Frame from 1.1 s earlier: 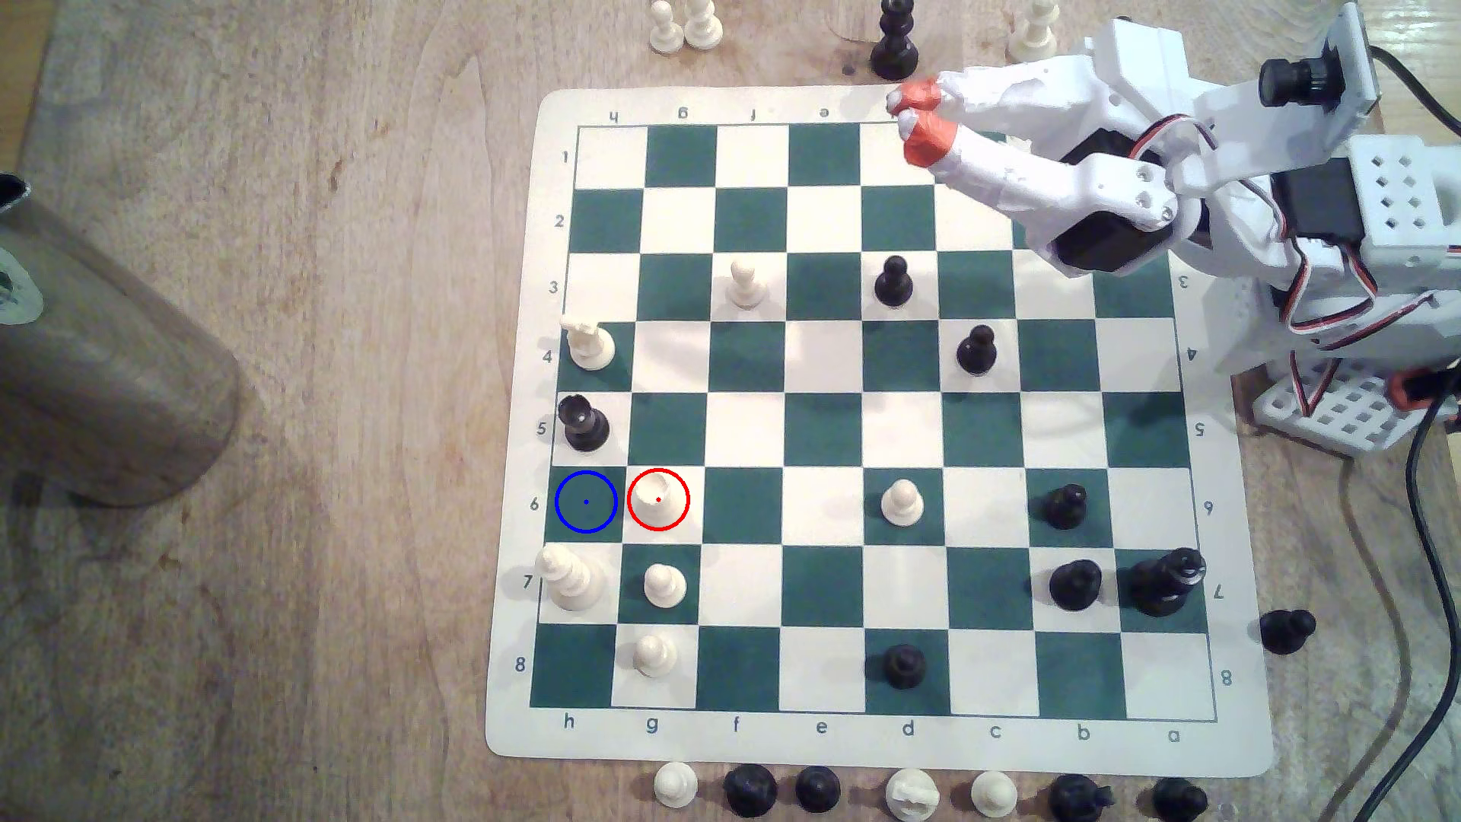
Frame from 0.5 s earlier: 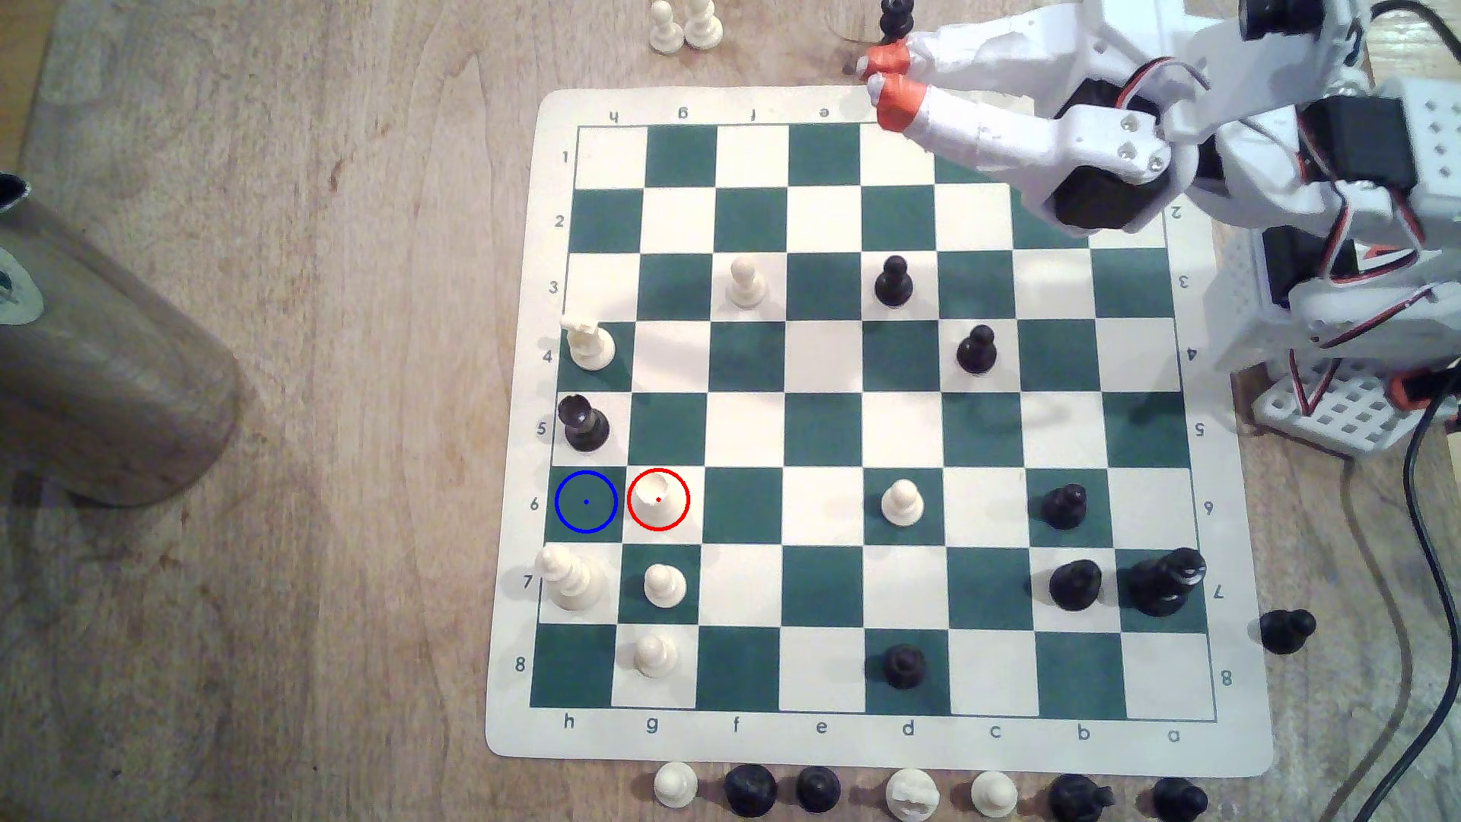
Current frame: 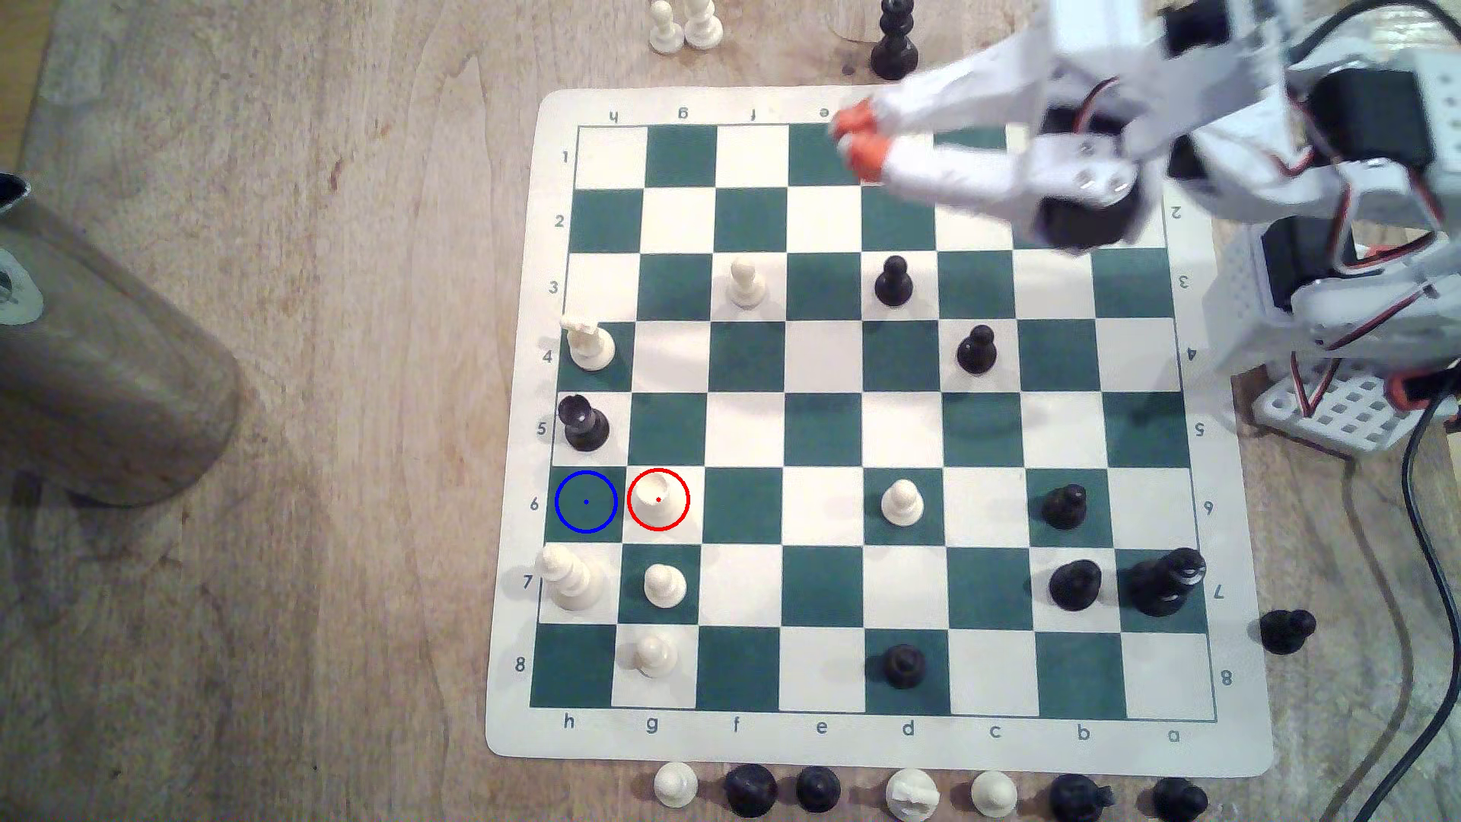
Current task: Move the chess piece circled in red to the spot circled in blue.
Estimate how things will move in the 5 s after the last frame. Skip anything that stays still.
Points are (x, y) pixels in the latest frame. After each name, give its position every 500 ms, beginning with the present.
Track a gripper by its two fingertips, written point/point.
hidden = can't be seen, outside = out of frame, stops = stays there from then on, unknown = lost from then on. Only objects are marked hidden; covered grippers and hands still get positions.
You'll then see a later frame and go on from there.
white chess pawn: (657, 498) (657, 498) (657, 498) (657, 498) (657, 498) (657, 498) (657, 498) (657, 498) (667, 494) (643, 466) (598, 474)
gripper: (843, 172)/(843, 171) (735, 340)/(735, 339) (677, 436)/(676, 420) (651, 472)/(650, 442) (648, 513)/(646, 479) (644, 503)/(643, 470) (647, 516)/(646, 483) (643, 519)/(642, 498) (651, 516)/(649, 498) (652, 482)/(650, 463) (585, 493)/(584, 474)

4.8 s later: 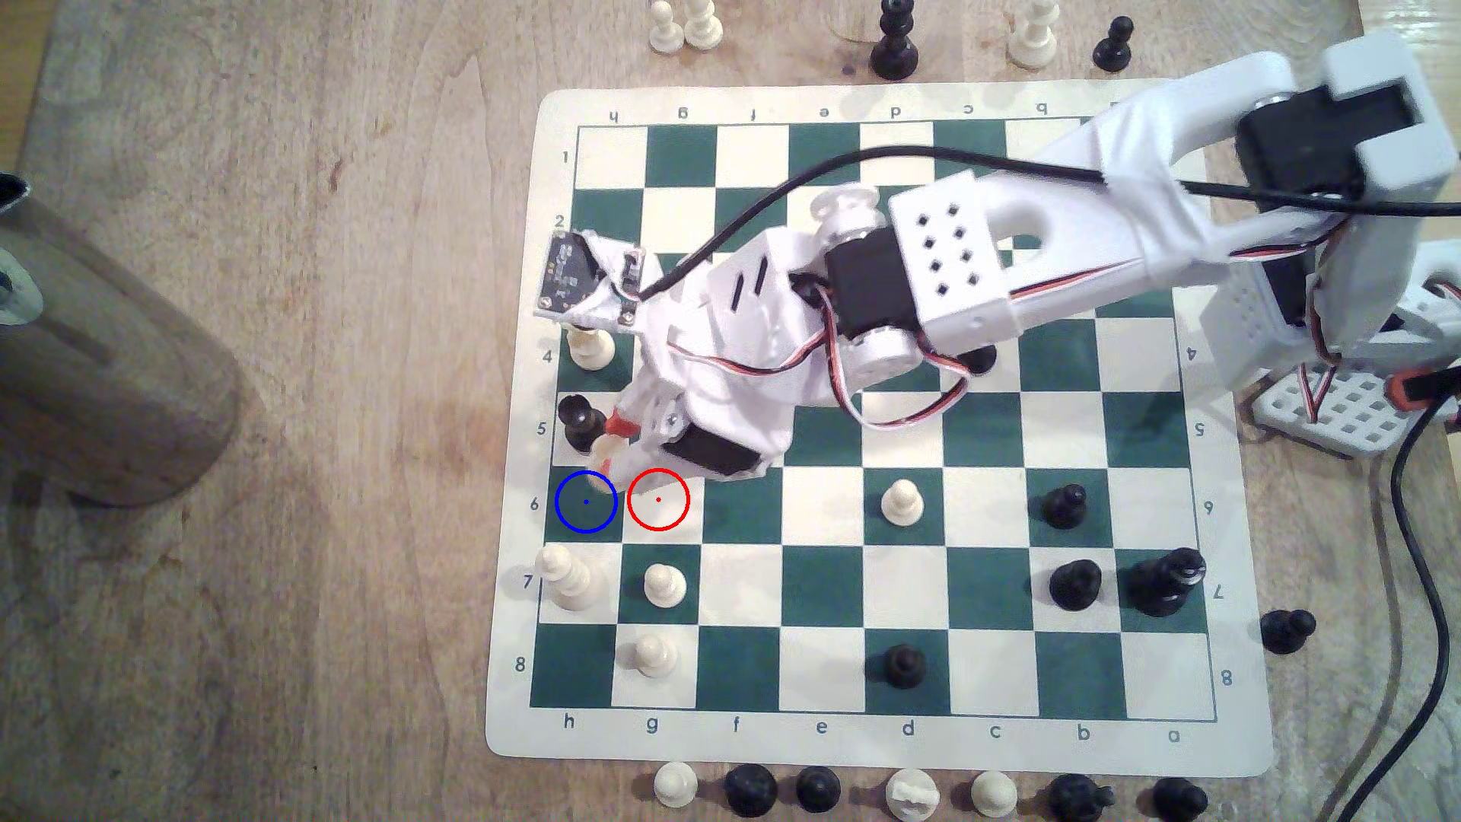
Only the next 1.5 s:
white chess pawn: (607, 464) (584, 491) stops
gripper: (604, 479)/(603, 460) (574, 501)/(573, 482) stops

